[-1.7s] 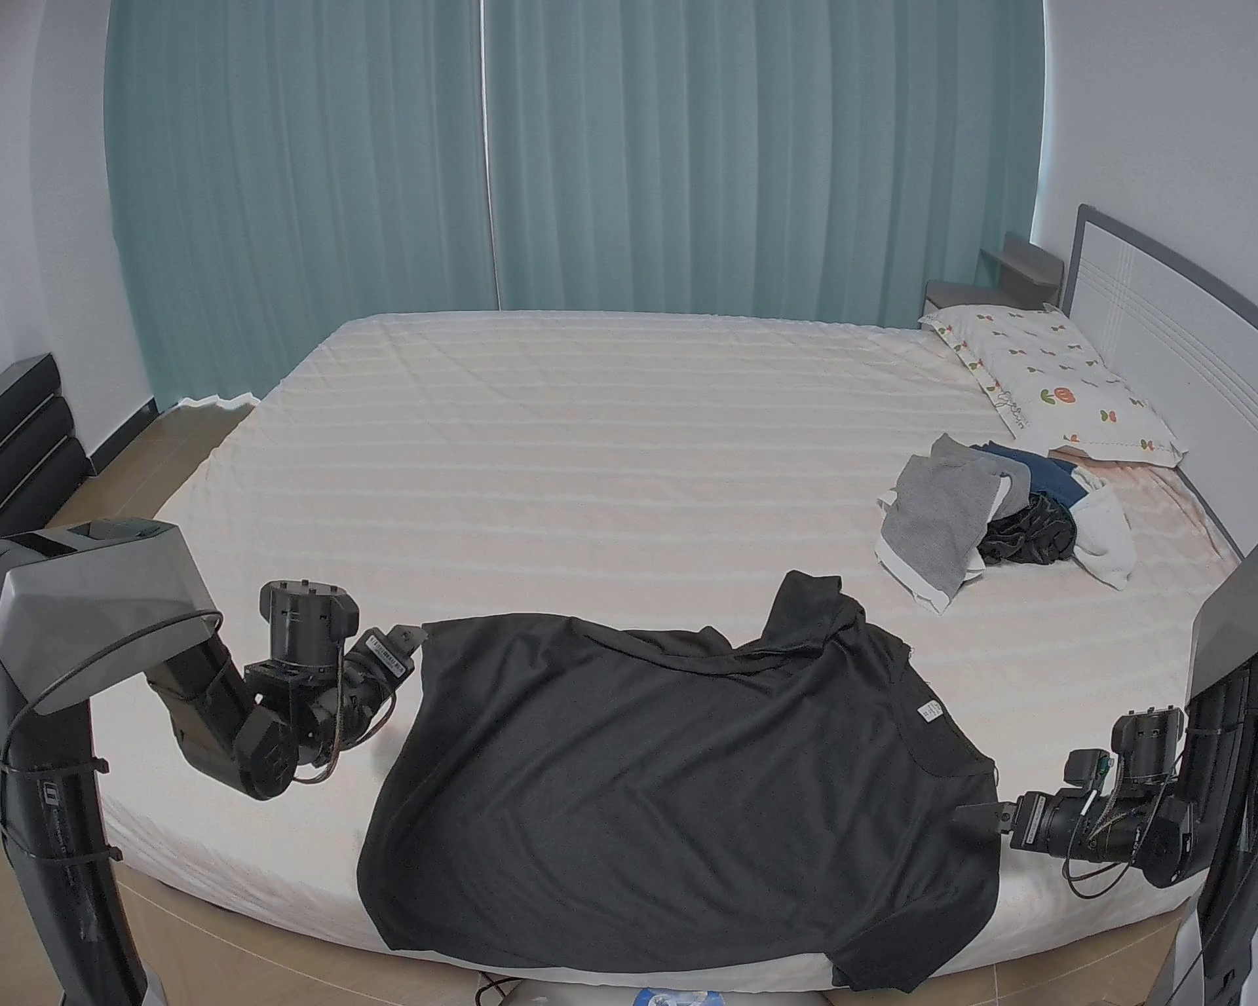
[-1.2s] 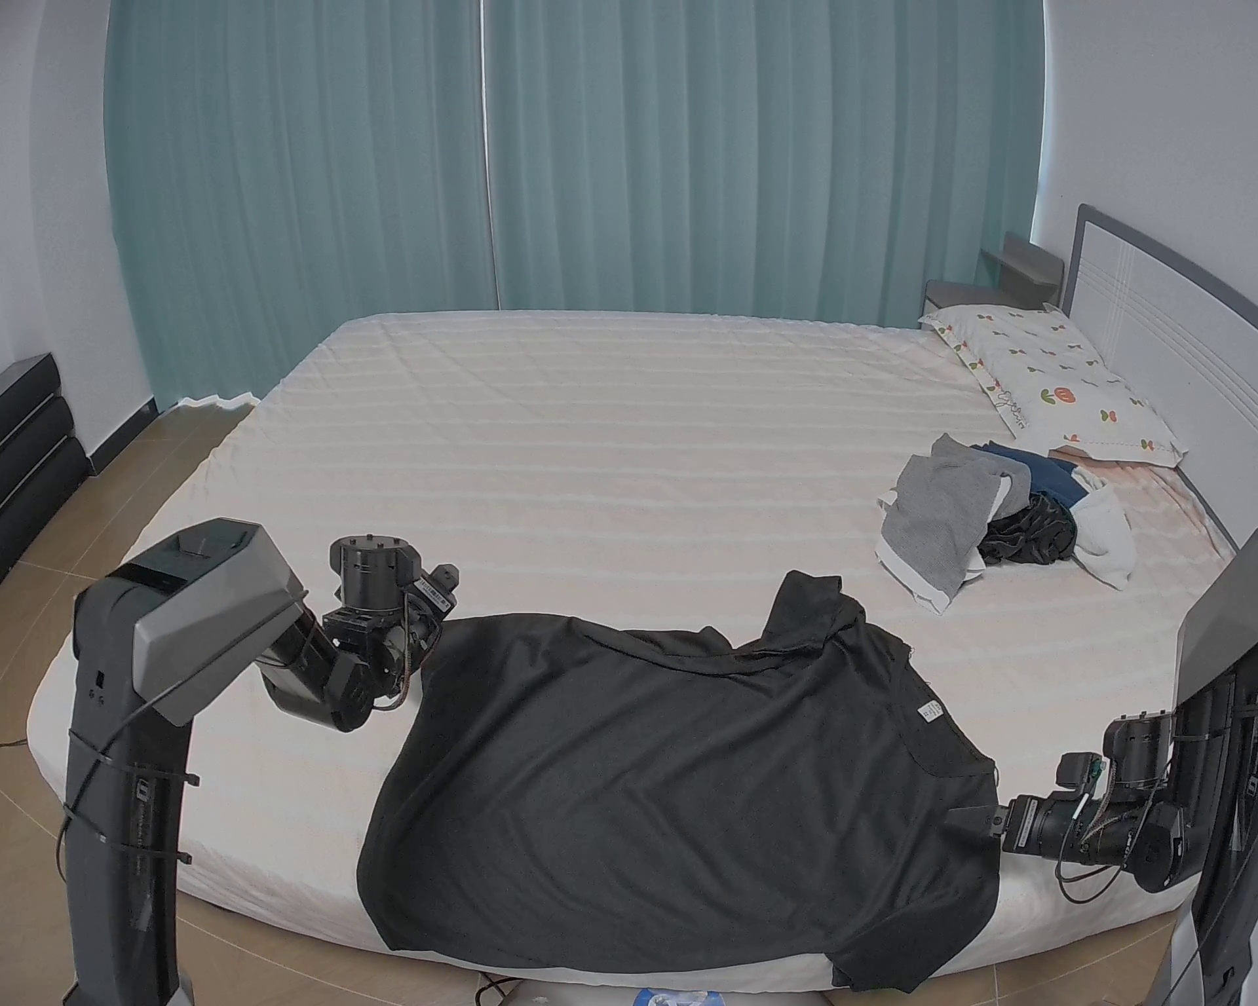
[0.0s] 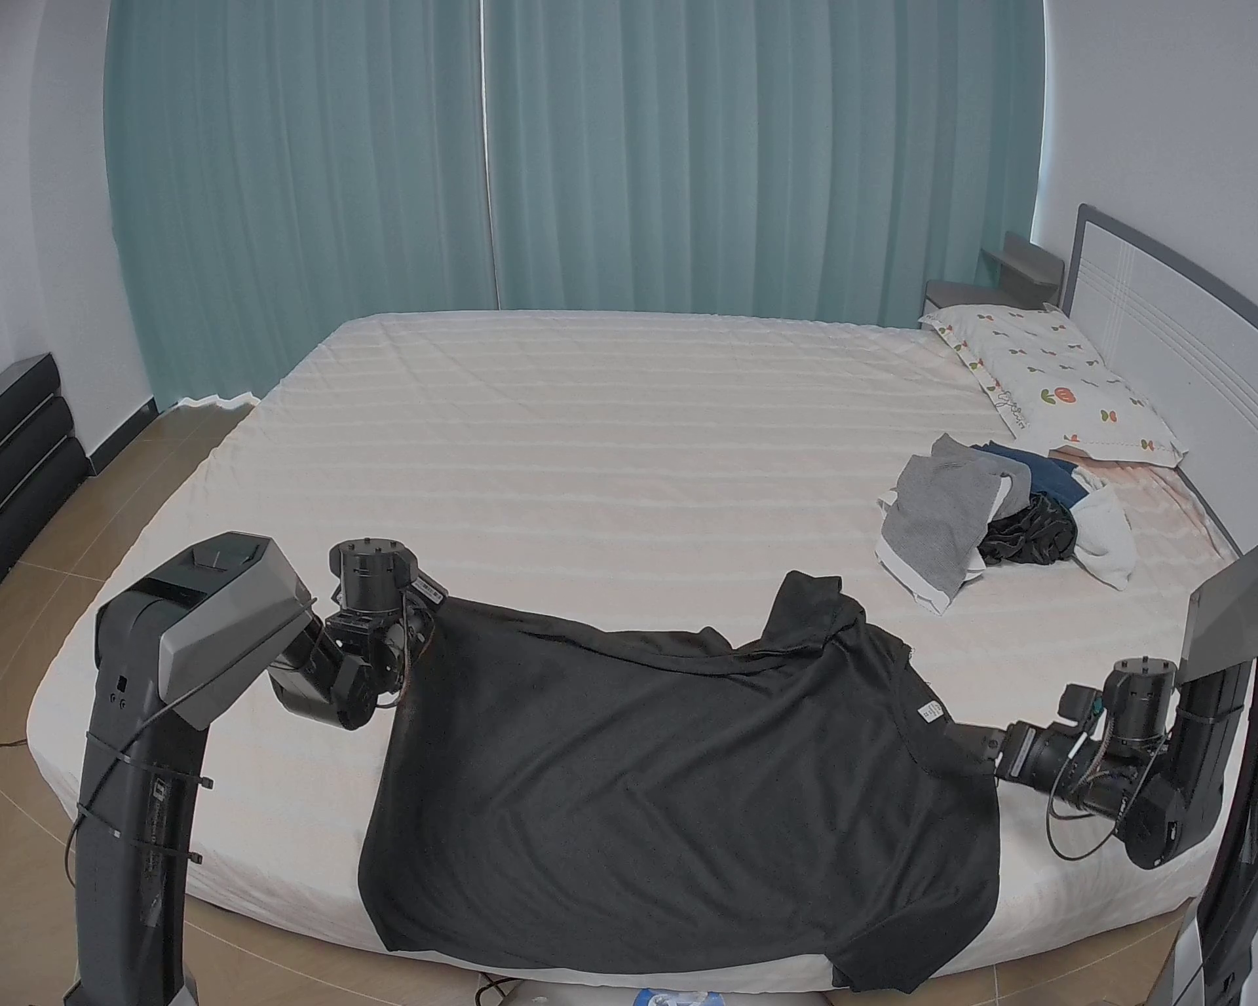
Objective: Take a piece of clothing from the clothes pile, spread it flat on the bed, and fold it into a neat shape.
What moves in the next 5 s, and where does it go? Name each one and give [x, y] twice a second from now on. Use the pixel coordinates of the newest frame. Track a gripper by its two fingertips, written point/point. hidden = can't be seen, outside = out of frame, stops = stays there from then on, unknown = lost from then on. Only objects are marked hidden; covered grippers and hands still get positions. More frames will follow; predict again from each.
robot's left gripper: [415, 596]/[418, 593] [393, 575]/[395, 572] [393, 594]/[395, 590] [392, 611]/[394, 607] stops
robot's right gripper: [952, 723]/[1006, 740] [880, 621]/[943, 641] [773, 600]/[839, 630] [767, 606]/[832, 637] [789, 613]/[794, 615] [781, 513]/[784, 515] [729, 531]/[791, 554] [809, 540]/[870, 568] [844, 570]/[900, 596] [842, 602]/[882, 620] [886, 583]/[888, 585]

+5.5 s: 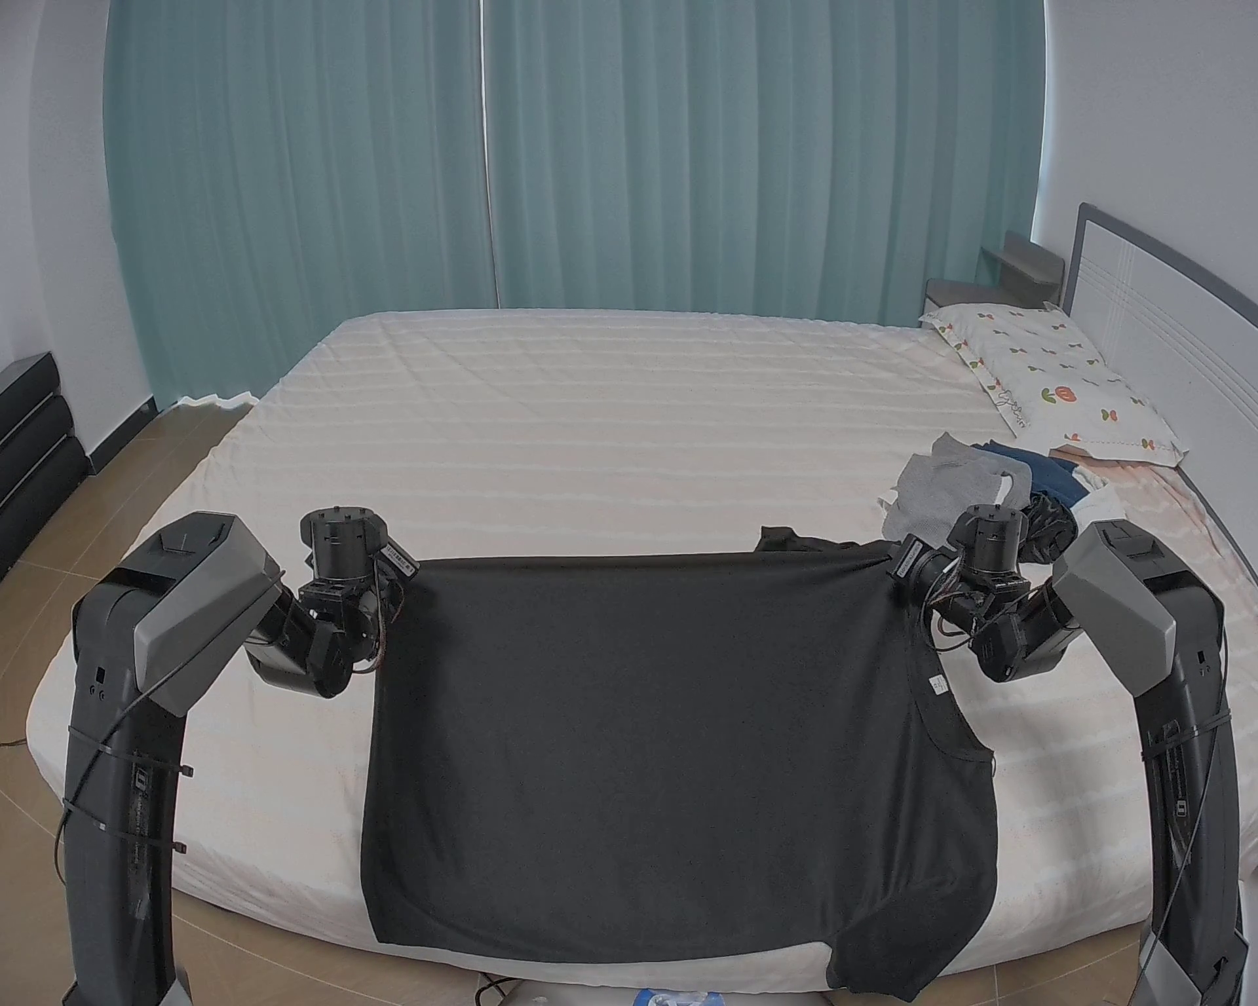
robot's left gripper: [378, 565]/[381, 562] [380, 551]/[383, 548] [389, 575]/[392, 573] [372, 609]/[419, 559] [349, 627]/[393, 572] [313, 661]/[357, 602] [317, 688]/[356, 623] [312, 713]/[350, 646] [319, 726]/[357, 659] [336, 747]/[378, 681] [354, 792]/[399, 724]
robot's right gripper: [902, 545]/[905, 547] [911, 533]/[914, 535] [904, 560]/[907, 562] [879, 554]/[928, 586] [881, 600]/[926, 632] [917, 622]/[921, 625] [934, 617]/[937, 619] [952, 612]/[954, 614] [962, 604]/[964, 607] [943, 596]/[984, 636] [966, 692]/[1012, 732]

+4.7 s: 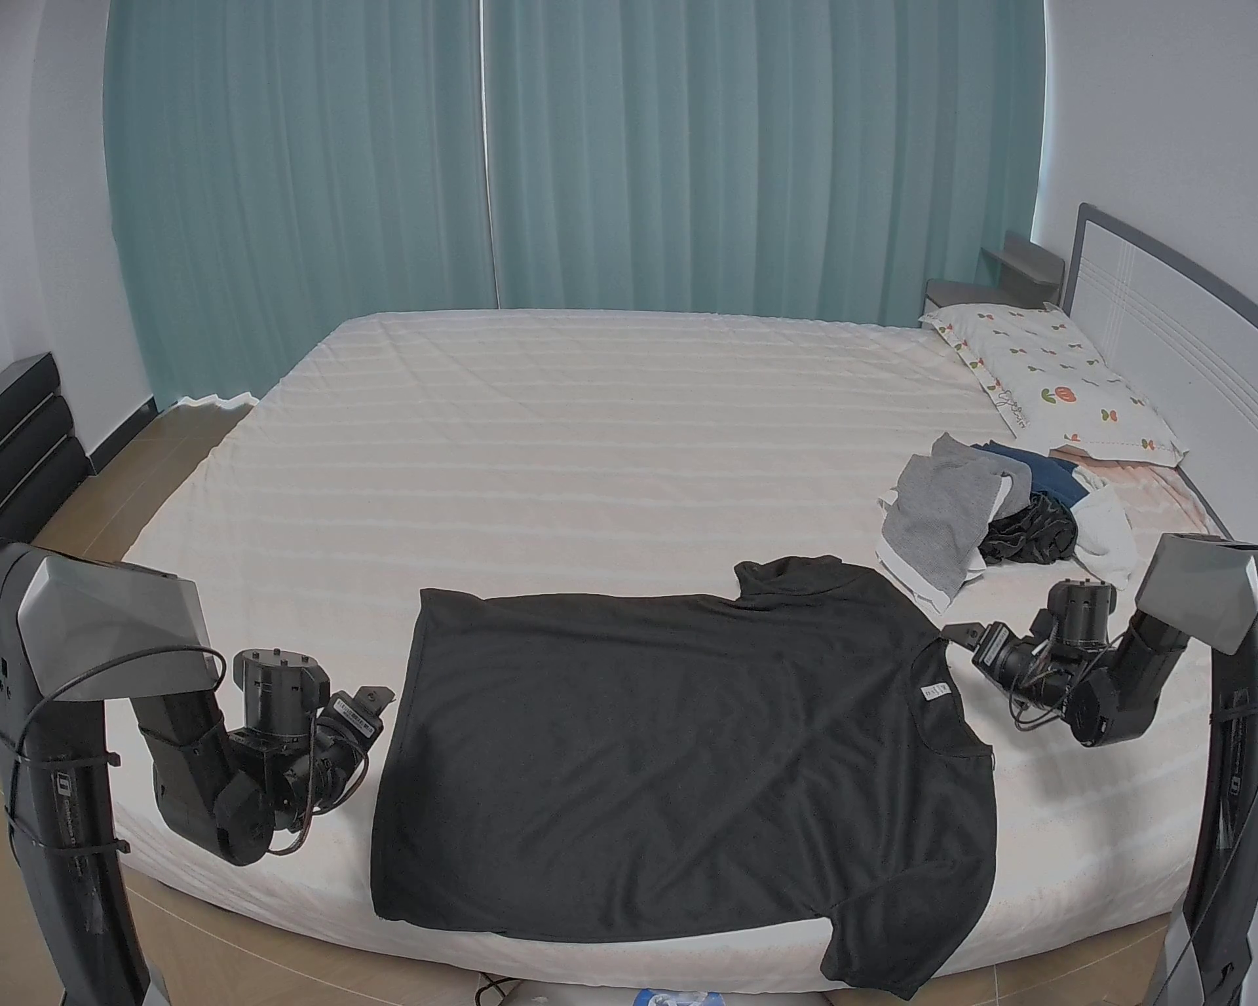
black T-shirt: [694, 762] [694, 727] [694, 718] stops
robot's left gripper: [344, 760]/[388, 694] [362, 807]/[406, 738] [365, 816]/[411, 747] [366, 808]/[410, 738] [364, 814]/[409, 745] [365, 819]/[410, 751] [369, 826]/[422, 765] [378, 823]/[452, 794] [390, 834]/[464, 809] [388, 838]/[462, 820] [401, 823]/[473, 807]
robot's right gripper: [949, 626]/[991, 668] [973, 713]/[1018, 749] [957, 716]/[1001, 749] [942, 739]/[976, 761] [977, 766]/[980, 767] [985, 773]/[990, 776] [973, 719]/[1020, 748] [980, 723]/[1023, 751] [984, 770]/[1025, 792] stops

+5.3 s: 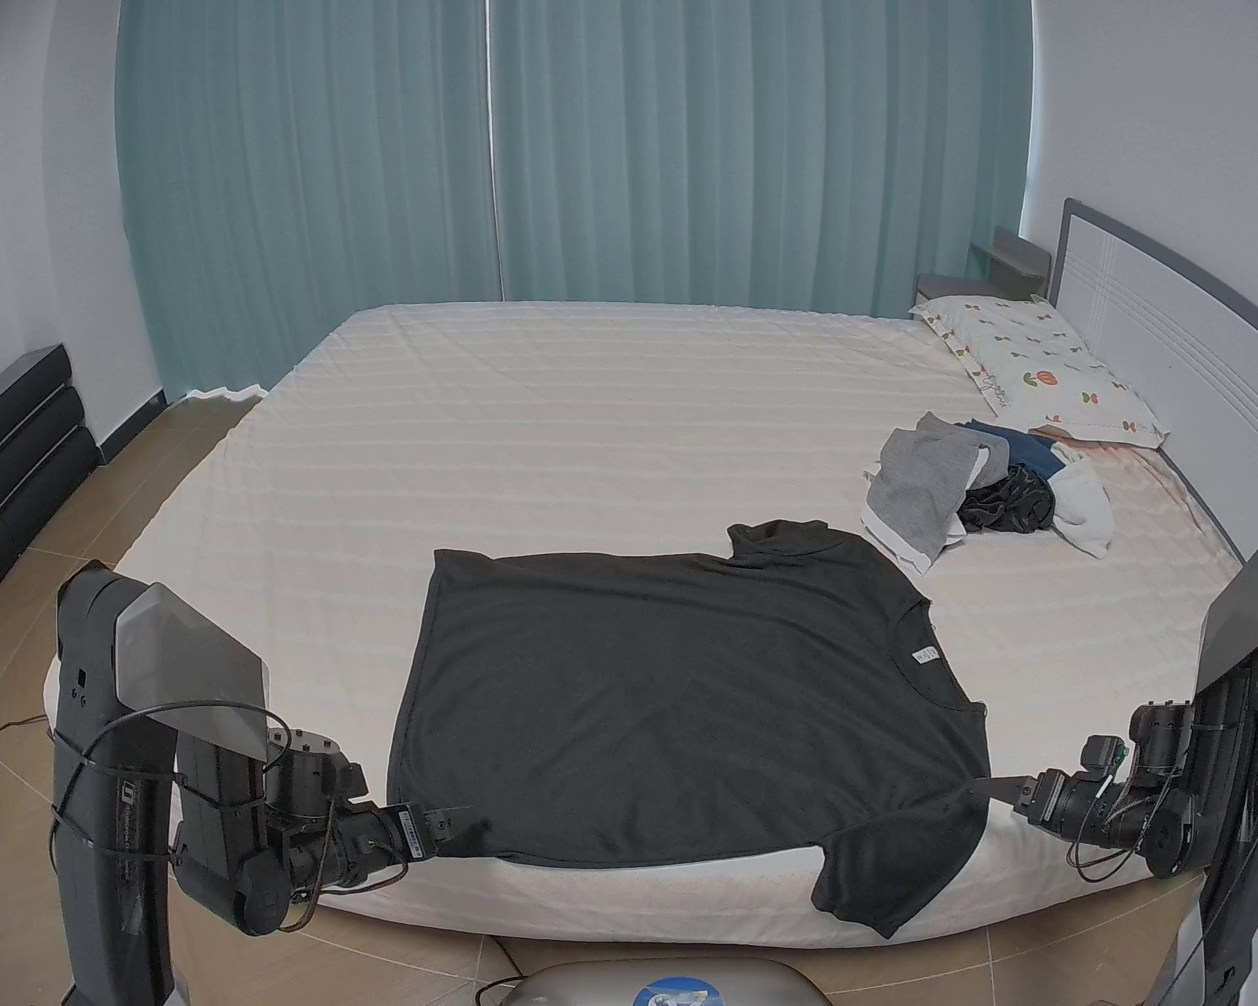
robot's left gripper: [398, 822]/[470, 808] [395, 823]/[466, 812] [404, 839]/[455, 832] [410, 838]/[414, 838] [395, 845]/[399, 844] [381, 829]/[385, 828] [376, 806]/[380, 804] stops
robot's right gripper: [979, 781]/[1020, 803] [978, 782]/[1019, 804] [978, 782]/[1018, 804] [974, 786]/[1015, 808] [954, 791]/[997, 810] [969, 784]/[974, 786] [968, 733]/[970, 734] [943, 708]/[986, 729] [932, 785]/[980, 794] [907, 801]/[958, 802] [893, 809]/[946, 807]

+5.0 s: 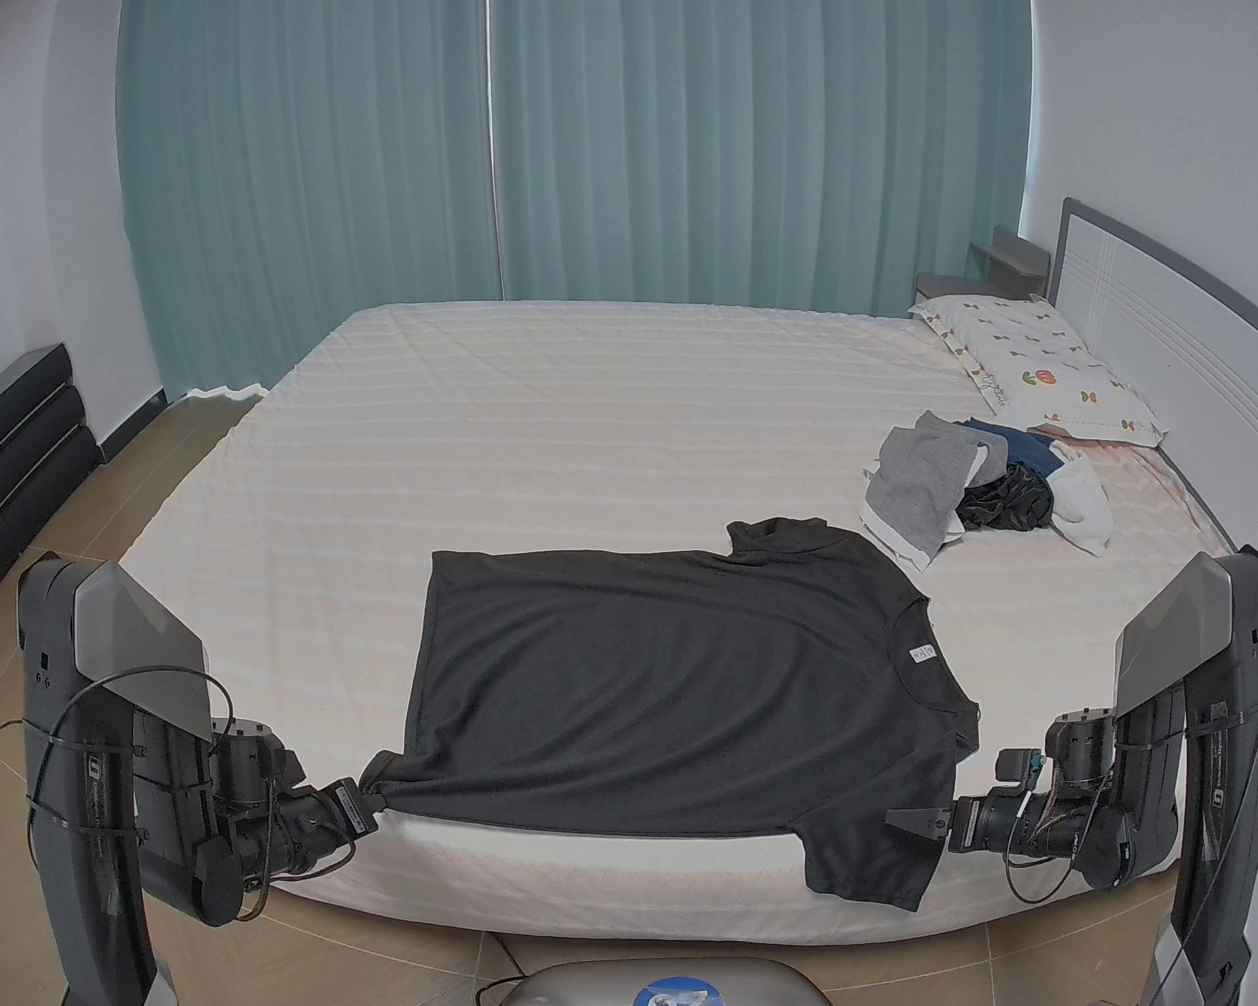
black T-shirt: [692, 696] [691, 694] [689, 696] [687, 705] [684, 715] [682, 726] [679, 742] [677, 756] [679, 737] [680, 714] [680, 702]
robot's left gripper: [376, 800]/[380, 798] [375, 798]/[379, 796] [371, 794]/[374, 792] [355, 796]/[359, 794] [342, 817]/[347, 817] [349, 855]/[353, 855] [347, 890]/[352, 891] [338, 915]/[343, 916] [336, 884]/[342, 885] [338, 789]/[343, 787] [339, 788]/[343, 786]
robot's right gripper: [893, 809]/[946, 807] [915, 809]/[940, 807] [948, 834]/[951, 834] [964, 834]/[966, 833] [960, 869]/[963, 869] [966, 884]/[969, 883] [968, 895]/[971, 894] [972, 908]/[975, 907] [977, 873]/[980, 872] [981, 786]/[984, 786] [987, 754]/[989, 753]

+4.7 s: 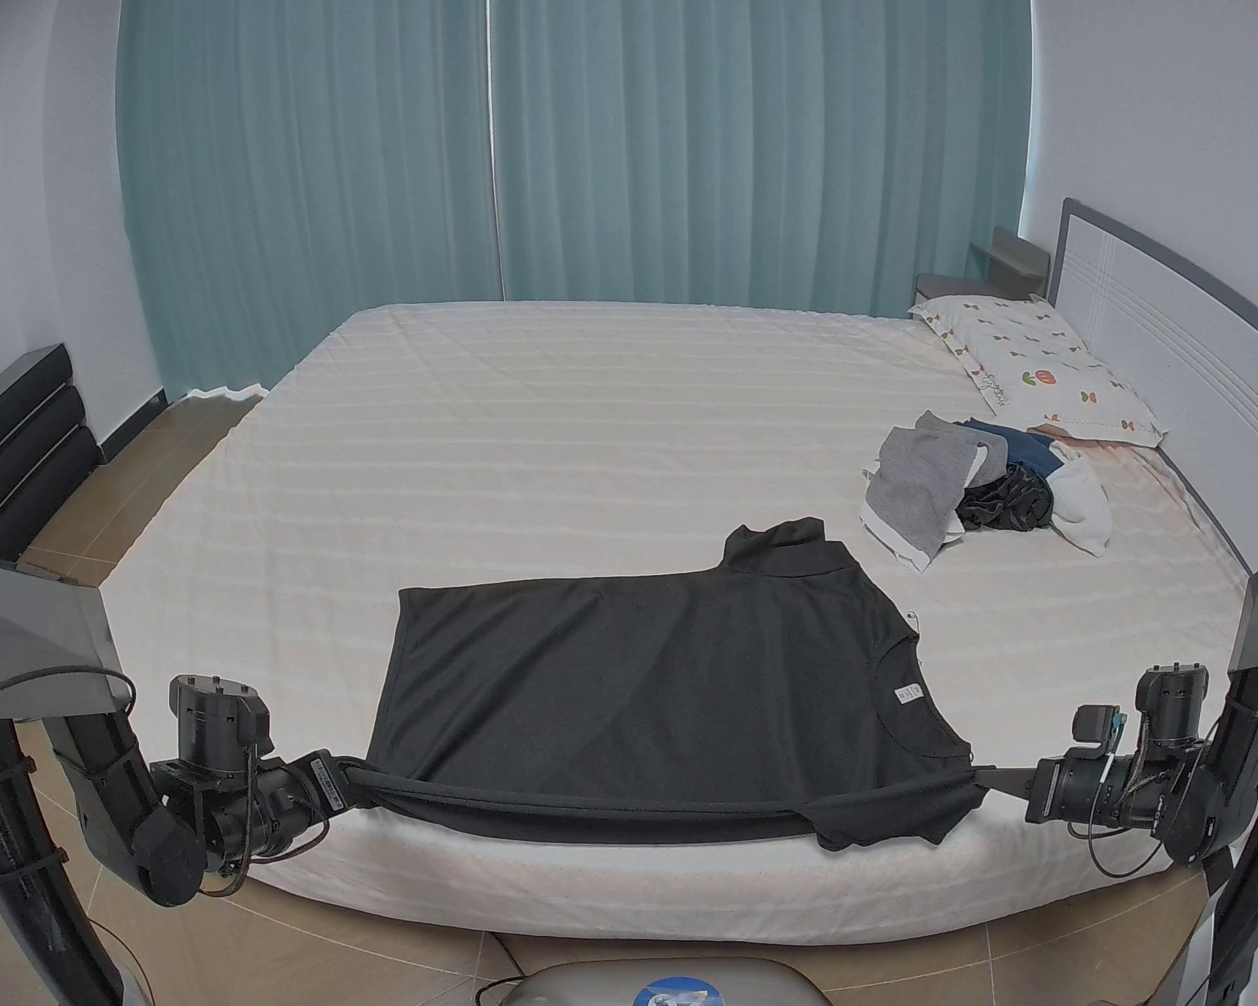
robot's left gripper: [336, 778]/[341, 776] [343, 780]/[348, 778] [358, 745]/[362, 741] [375, 725]/[378, 721] [361, 714]/[364, 710] [345, 737]/[349, 733] [349, 726]/[353, 722] [374, 719]/[378, 715] [386, 718]/[389, 714] [388, 724]/[392, 720] [368, 752]/[414, 691]
robot's right gripper: [982, 770]/[984, 770] [989, 748]/[992, 748] [981, 729]/[984, 729] [960, 708]/[963, 708] [964, 690]/[966, 690] [978, 713]/[980, 713] [977, 721]/[980, 721] [956, 699]/[959, 699] [931, 696]/[934, 696] [921, 706]/[924, 706] [902, 705]/[937, 713]

